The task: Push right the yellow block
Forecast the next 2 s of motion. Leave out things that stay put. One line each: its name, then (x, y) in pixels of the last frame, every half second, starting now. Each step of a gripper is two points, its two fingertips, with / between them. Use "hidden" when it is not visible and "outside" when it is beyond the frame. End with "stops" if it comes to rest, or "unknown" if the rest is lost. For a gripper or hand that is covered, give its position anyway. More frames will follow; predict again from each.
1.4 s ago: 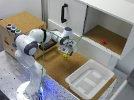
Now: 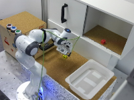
yellow block: (65, 56) (65, 56) (65, 56) (65, 56) (67, 58)
gripper: (63, 52)/(61, 50) (62, 51)/(62, 51) (63, 53)/(63, 53) (64, 53)/(64, 53) (68, 54)/(68, 54)

